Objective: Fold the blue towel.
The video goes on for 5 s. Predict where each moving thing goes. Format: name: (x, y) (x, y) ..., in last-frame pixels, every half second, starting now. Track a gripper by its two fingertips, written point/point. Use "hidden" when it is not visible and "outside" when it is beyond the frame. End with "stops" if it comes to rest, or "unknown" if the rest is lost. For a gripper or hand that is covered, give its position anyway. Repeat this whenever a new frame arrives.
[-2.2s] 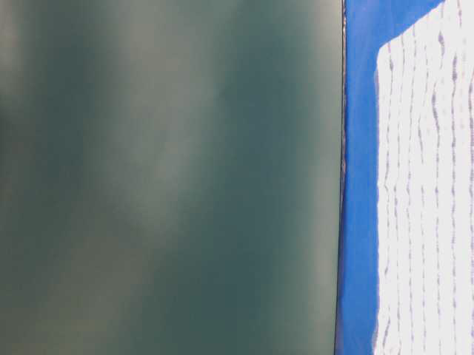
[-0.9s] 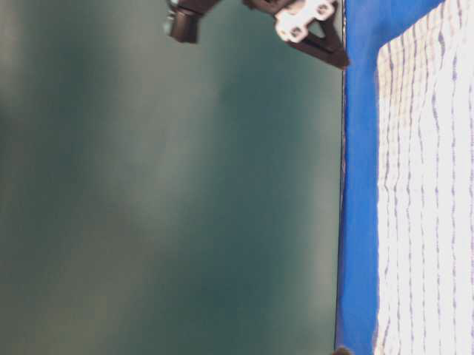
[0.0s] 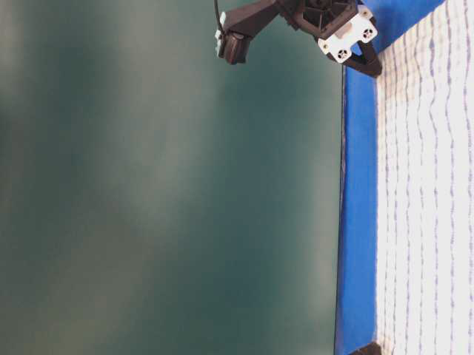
white towel with blue stripes: (427, 186) (424, 186) (414, 185) (409, 184) (427, 175) (442, 168) (447, 173) (452, 177) stops
robot's left gripper: (374, 348)/(376, 346) (360, 335)/(361, 333) (314, 337)/(316, 336) outside outside outside outside outside outside outside outside
robot's right gripper: (383, 75)/(376, 66) (373, 73)/(366, 64) (332, 70)/(327, 61) (327, 46)/(322, 42) (368, 18)/(362, 21) (386, 3)/(378, 9) (417, 0)/(402, 9) (381, 24)/(367, 26) (391, 30)/(375, 21) (454, 29)/(429, 18) (447, 27)/(436, 23)

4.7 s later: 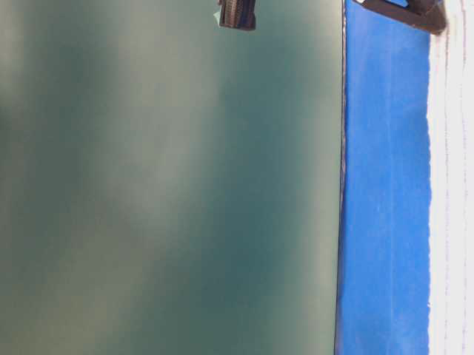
white towel with blue stripes: (453, 177) (452, 177) (406, 170) (395, 168) (383, 166) (373, 149) (369, 74) (381, 34) (398, 61) (407, 91) (416, 120)
robot's left gripper: outside outside outside outside (274, 336)/(275, 339) (309, 143)/(311, 143) outside outside (455, 8)/(462, 4) outside outside
robot's right gripper: (449, 28)/(431, 20) (441, 28)/(431, 24) (314, 32)/(313, 29) (255, 18)/(256, 17) (260, 69)/(259, 61) (257, 131)/(254, 122) (249, 149)/(246, 140) (260, 66)/(257, 57) (284, 120)/(280, 110) (293, 164)/(289, 154) (298, 169)/(289, 149)

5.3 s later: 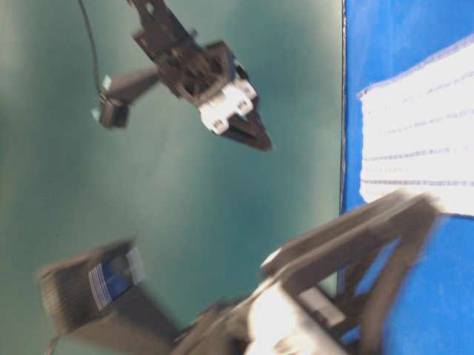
white towel with blue stripes: (421, 138) (421, 138) (421, 138) (421, 138) (421, 138) (421, 138) (421, 138) (419, 138) (410, 138) (403, 137) (395, 136)
robot's left gripper: (395, 194)/(425, 202) (245, 270)/(250, 284) (224, 290)/(226, 302) (218, 264)/(220, 260) (288, 210)/(298, 183) (339, 187)/(354, 158) (361, 168)/(362, 164) (356, 168)/(357, 165) (335, 170)/(337, 166) (313, 165)/(315, 163) (315, 183)/(318, 181)
robot's right gripper: (263, 157)/(255, 134) (236, 79)/(232, 71) (221, 42)/(223, 46) (228, 61)/(229, 52) (299, 101)/(292, 76) (368, 115)/(355, 88) (368, 107)/(363, 97) (362, 110)/(357, 99) (332, 117)/(328, 105) (318, 109)/(314, 98) (313, 88)/(309, 82)

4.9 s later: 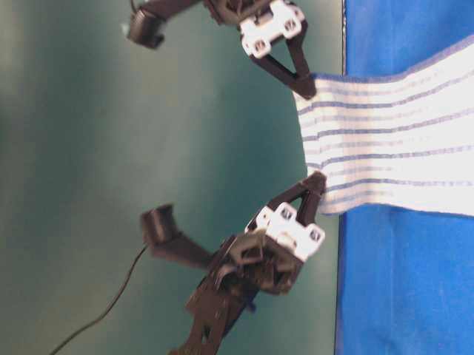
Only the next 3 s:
white towel with blue stripes: (394, 137) (404, 133) (431, 130) (436, 131) (440, 132) (445, 132) (445, 132)
robot's left gripper: (315, 180)/(318, 178) (350, 180)/(354, 179) (410, 194)/(416, 195) (443, 178)/(450, 179) (450, 175)/(457, 176) (406, 185)/(444, 192) (254, 275)/(267, 298)
robot's right gripper: (311, 95)/(307, 87) (346, 60)/(339, 60) (425, 42)/(413, 47) (462, 31)/(447, 37) outside/(459, 38) (468, 39)/(433, 51) outside/(270, 27)

